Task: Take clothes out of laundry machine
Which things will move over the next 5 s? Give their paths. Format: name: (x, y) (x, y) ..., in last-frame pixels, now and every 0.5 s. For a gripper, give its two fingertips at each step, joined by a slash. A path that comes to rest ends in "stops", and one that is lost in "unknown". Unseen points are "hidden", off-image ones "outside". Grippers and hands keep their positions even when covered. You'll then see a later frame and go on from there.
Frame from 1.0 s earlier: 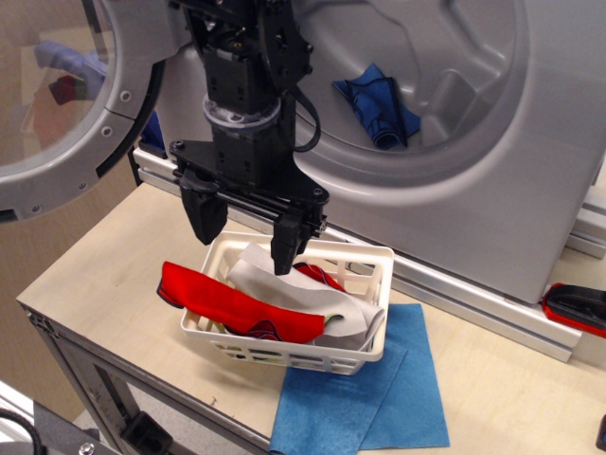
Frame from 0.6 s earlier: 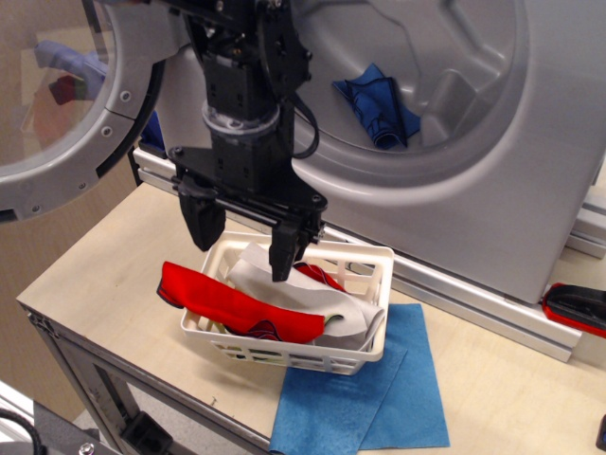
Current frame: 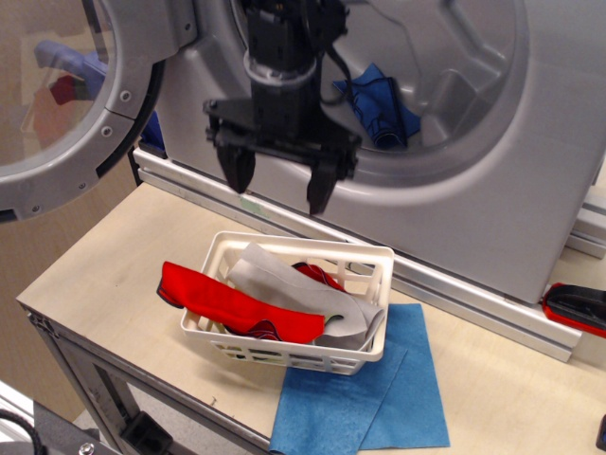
blue cloth with dark trim: (379, 106) (379, 106) (379, 106) (379, 106) (377, 106) (372, 112) (367, 118) (346, 156) (315, 216) (291, 253) (292, 277)
black gripper: (239, 192)/(316, 213) (282, 151)/(352, 167) (300, 118)/(367, 129) (340, 114)/(405, 124) (351, 120)/(407, 131) (354, 128)/(395, 136) (357, 136)/(382, 140) (342, 176)/(362, 179) (314, 238)/(338, 240) (286, 270)/(312, 273) (279, 290)/(323, 293)

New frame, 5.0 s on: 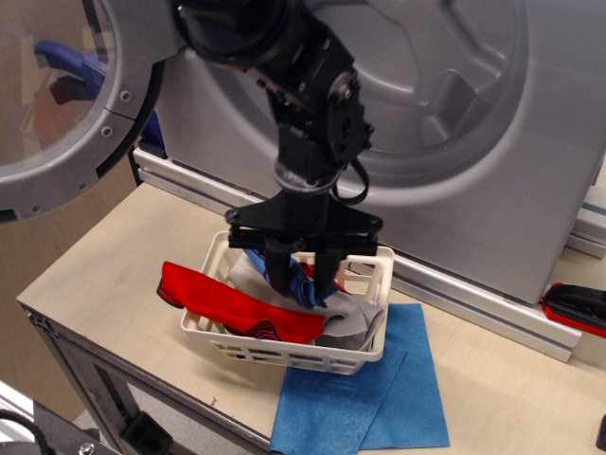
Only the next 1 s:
blue cloth with dark trim: (292, 277) (296, 293) (297, 297)
black gripper: (279, 290)/(323, 293) (258, 271)/(335, 276) (229, 221)/(313, 224)

